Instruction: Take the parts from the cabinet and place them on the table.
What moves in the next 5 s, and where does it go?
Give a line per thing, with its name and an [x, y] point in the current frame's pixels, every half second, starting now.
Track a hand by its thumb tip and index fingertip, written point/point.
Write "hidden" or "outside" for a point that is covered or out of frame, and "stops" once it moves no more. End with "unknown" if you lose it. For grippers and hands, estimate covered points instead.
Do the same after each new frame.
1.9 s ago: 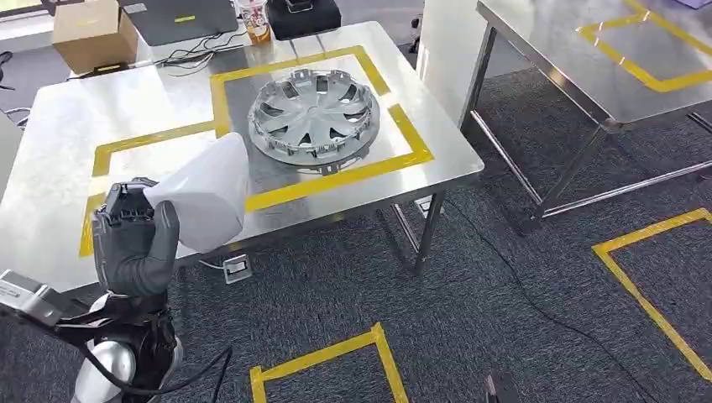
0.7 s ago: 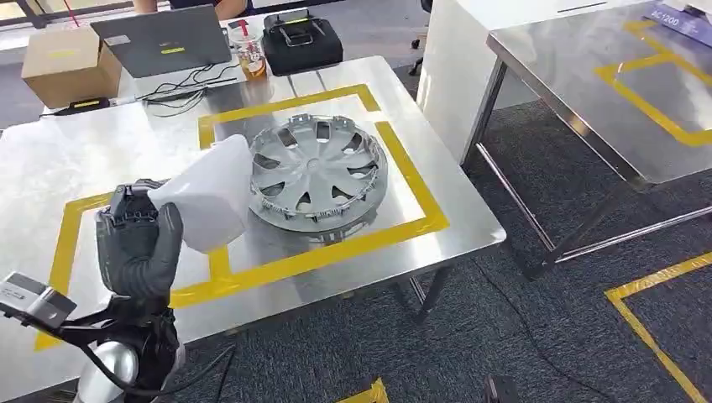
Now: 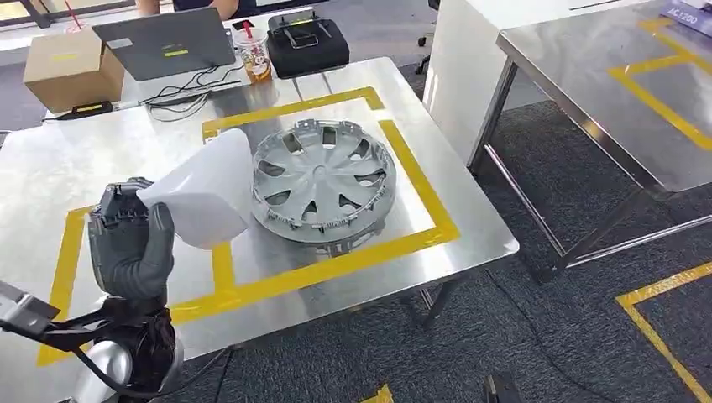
white plastic part: [199, 189] [195, 188] [195, 190] [195, 190] [193, 190] [195, 190] [214, 165] [220, 135] [241, 136] [258, 156] [254, 169]
left robot hand: [159, 205]/[147, 183] [155, 204]/[142, 183] [155, 206]/[144, 185] [156, 204]/[144, 182] [154, 205]/[142, 183] [160, 205]/[149, 183] [199, 191]/[192, 170] [260, 168]/[259, 150] [307, 168]/[310, 151] [326, 182]/[330, 167] [323, 189]/[327, 175]

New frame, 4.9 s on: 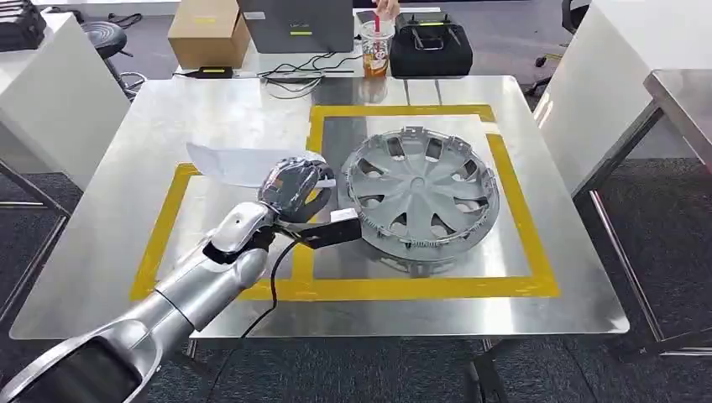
white plastic part: [259, 167] [231, 176] [216, 189] [229, 200] [241, 198] [241, 196] [235, 195] [229, 194] [233, 191] [240, 186] [245, 174]
left robot hand: [327, 189]/[332, 175] [305, 190]/[308, 175] [287, 194]/[289, 178] [274, 198]/[274, 174] [270, 193]/[270, 146] [267, 166]/[277, 117] [232, 163]/[263, 109] [174, 193]/[229, 129] [149, 221]/[211, 149] [131, 241]/[197, 164] [126, 248]/[193, 169]

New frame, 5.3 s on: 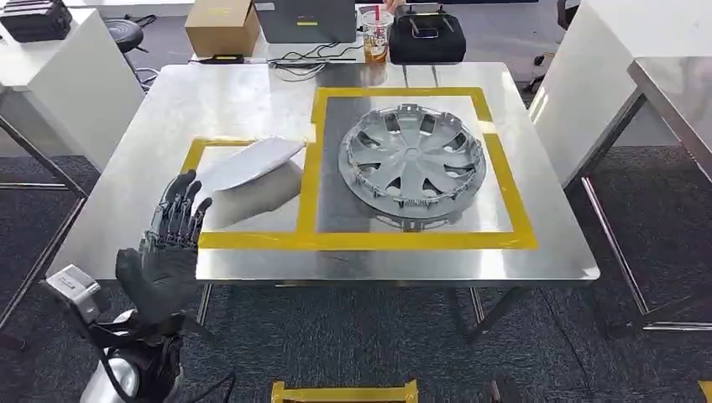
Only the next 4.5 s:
white plastic part: [245, 166] [256, 145] [264, 127] [266, 114] [268, 101] [272, 86] [276, 71] [288, 55] [294, 48] [303, 44]
robot's left hand: [198, 201] [191, 201] [188, 202] [193, 222] [185, 265] [180, 296] [174, 312] [168, 326] [159, 360] [158, 393]
robot's right hand: [477, 393] [476, 395] [475, 393] [475, 398] [478, 401] [477, 401] [477, 400] [477, 401] [476, 401] outside

